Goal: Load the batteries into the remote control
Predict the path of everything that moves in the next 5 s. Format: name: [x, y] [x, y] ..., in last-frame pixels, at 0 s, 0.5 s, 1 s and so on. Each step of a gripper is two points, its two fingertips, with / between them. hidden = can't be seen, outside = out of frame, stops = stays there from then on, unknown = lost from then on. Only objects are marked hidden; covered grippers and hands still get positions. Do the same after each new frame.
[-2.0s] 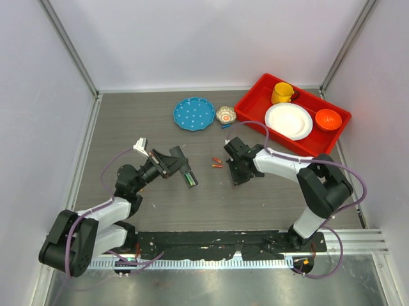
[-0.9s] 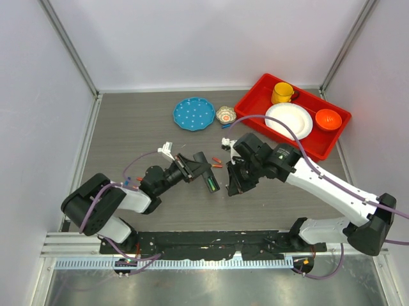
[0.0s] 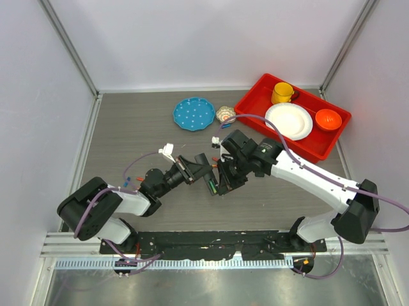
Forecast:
black remote control: [208, 174] [208, 175] [208, 176] [208, 177] [209, 179] [210, 180] [211, 180] [213, 181] [214, 181] [215, 177] [208, 161]
green battery: [218, 186] [216, 188] [215, 188] [215, 190] [216, 191] [218, 192] [219, 193] [220, 194] [221, 194] [222, 190] [216, 173]
robot's left gripper: [211, 167]/[212, 166] [212, 169]/[212, 168] [212, 170]/[212, 169] [212, 171]/[213, 170] [213, 172]/[214, 171] [214, 173]/[214, 172] [215, 174]/[216, 173] [217, 175]/[218, 174] [218, 175]/[219, 174] [218, 170]/[219, 170] [211, 155]/[211, 154]
robot's right gripper: [221, 193]/[222, 193] [219, 195]/[220, 195] [219, 195]/[219, 195] [219, 195]/[220, 195] [219, 194]/[220, 193] [219, 194]/[221, 194] [220, 194]/[223, 193] [219, 192]/[224, 190] [218, 188]/[223, 187] [222, 176]/[227, 174] [225, 169]/[235, 168]

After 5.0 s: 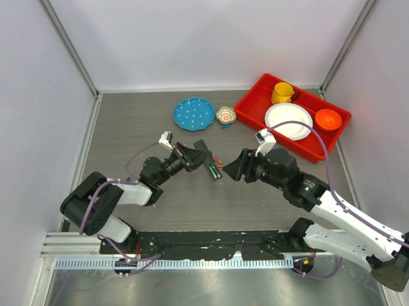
black remote control: [208, 160] [210, 164] [210, 164] [210, 164] [210, 164] [211, 165] [212, 166] [212, 166] [212, 166] [213, 167] [215, 170]
green battery: [216, 171] [217, 177] [217, 177] [217, 177] [217, 177] [217, 178] [218, 178] [218, 178] [218, 178] [218, 179] [220, 183]
robot's left gripper: [211, 154]/[211, 153] [214, 157]/[214, 156] [214, 158]/[214, 157] [214, 158]/[214, 157] [214, 158]/[214, 157] [215, 159]/[215, 157] [216, 160]/[216, 159] [216, 160]/[216, 159] [217, 160]/[217, 159] [217, 160]/[218, 159] [220, 164]/[220, 163]
robot's right gripper: [224, 168]/[235, 167] [221, 170]/[228, 170] [218, 178]/[224, 177] [217, 181]/[222, 181] [216, 180]/[221, 180] stops

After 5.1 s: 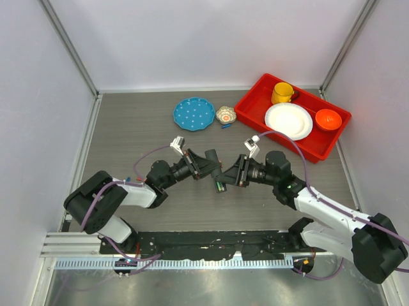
black remote control: [215, 171] [215, 172] [214, 170] [213, 170] [213, 170] [213, 169] [214, 171] [215, 172] [215, 172] [214, 172] [201, 167]
green battery: [221, 184] [221, 185] [219, 184] [219, 183] [219, 182] [218, 182] [219, 184] [219, 186] [219, 186] [219, 186] [206, 180]
robot's left gripper: [220, 165]/[221, 164] [220, 165]/[220, 164] [219, 163]/[219, 162] [219, 164]/[219, 163] [219, 163]/[219, 162] [218, 163]/[218, 161] [220, 165]/[220, 164] [220, 166]/[220, 165] [220, 166]/[220, 165] [220, 166]/[220, 165] [206, 160]/[206, 159]
robot's right gripper: [216, 178]/[219, 179] [218, 180]/[221, 181] [219, 186]/[222, 186] [218, 185]/[221, 186] [219, 184]/[220, 185] [218, 183]/[219, 184] [218, 180]/[221, 181] [215, 186]/[218, 186] [214, 185]/[215, 185] [214, 183]/[218, 184] [237, 158]/[247, 160]

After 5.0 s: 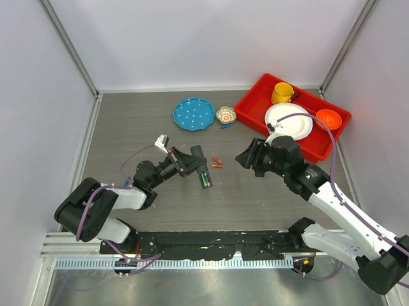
black remote control: [201, 167] [196, 175] [193, 178] [192, 179] [193, 180] [198, 174] [209, 166] [217, 171] stops
green battery: [206, 180] [201, 189] [198, 192] [198, 193] [199, 194] [203, 188] [216, 178] [224, 183] [223, 180] hidden hidden
black battery cover: [259, 170] [259, 170] [259, 170] [259, 170] [259, 170] [259, 171] [251, 167] [240, 182] [234, 185] [229, 183] [227, 182]
robot's left gripper: [206, 160]/[206, 159] [198, 168]/[198, 167] [196, 170]/[196, 169] [197, 171]/[197, 171] [198, 172]/[198, 171] [202, 166]/[202, 166] [213, 158]/[214, 157] [221, 163]/[221, 162] stops
robot's right gripper: [236, 158]/[246, 160] [256, 168]/[272, 170] [253, 171]/[268, 172] [254, 171]/[265, 172] [255, 171]/[264, 171] [256, 171]/[265, 171] [246, 167]/[255, 166] [236, 183]/[245, 180] [230, 187]/[238, 184] [225, 185]/[234, 181] [223, 185]/[231, 181]

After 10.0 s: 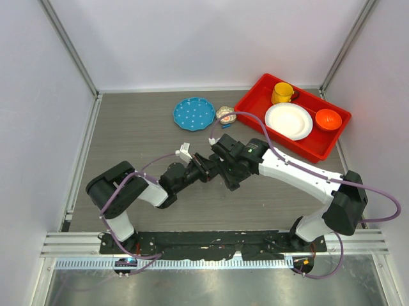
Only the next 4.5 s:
robot's right gripper: [229, 184]/[237, 179] [229, 183]/[238, 178] [230, 182]/[239, 178] [233, 181]/[242, 176] [234, 183]/[243, 179] [233, 183]/[242, 179] [235, 177]/[237, 177] [232, 168]/[238, 166] [224, 171]/[235, 171] [219, 176]/[228, 176]

